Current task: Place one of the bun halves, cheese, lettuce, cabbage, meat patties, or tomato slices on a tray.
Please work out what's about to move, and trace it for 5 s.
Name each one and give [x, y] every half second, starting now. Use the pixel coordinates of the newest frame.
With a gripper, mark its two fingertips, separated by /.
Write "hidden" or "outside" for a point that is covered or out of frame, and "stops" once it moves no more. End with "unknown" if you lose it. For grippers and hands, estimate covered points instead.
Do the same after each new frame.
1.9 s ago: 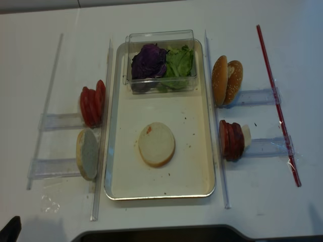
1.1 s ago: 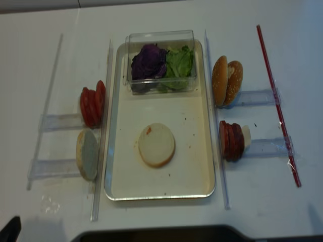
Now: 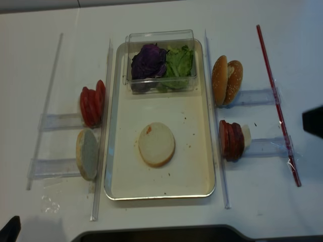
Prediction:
right gripper: [304, 129]/[303, 115] [267, 46]/[265, 33] [204, 15]/[229, 5] [177, 32]/[198, 23] [170, 48]/[189, 38] [169, 54]/[186, 43] [169, 58]/[185, 48] [169, 63]/[184, 54] [170, 66]/[185, 58] [171, 71]/[185, 62] [171, 70]/[184, 62]

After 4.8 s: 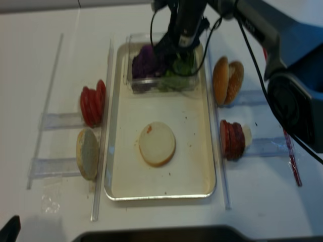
green lettuce leaf: [180, 66] [180, 67] [180, 67] [180, 68] [180, 68] [180, 65] [180, 58] [183, 41] [187, 19] [186, 33] [182, 70]
right gripper: [170, 70]/[184, 62] [172, 70]/[184, 63] [174, 71]/[185, 65] [176, 71]/[184, 67] [178, 69]/[181, 67] [178, 65]/[181, 64] [179, 55]/[182, 53] outside outside outside outside

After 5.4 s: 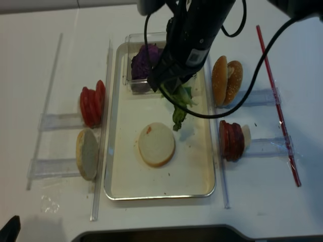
green lettuce leaf: [178, 100] [164, 129] [154, 145] [152, 148] [155, 147] [157, 146] [157, 144] stops
right gripper: [171, 93]/[174, 91] [156, 122]/[160, 120] [146, 139]/[150, 137] [145, 142]/[149, 140] [149, 140]/[153, 138] [149, 136]/[160, 126] [148, 126]/[164, 107] [158, 79]/[174, 68] [195, 32]/[216, 23] outside [301, 35]/[317, 24]

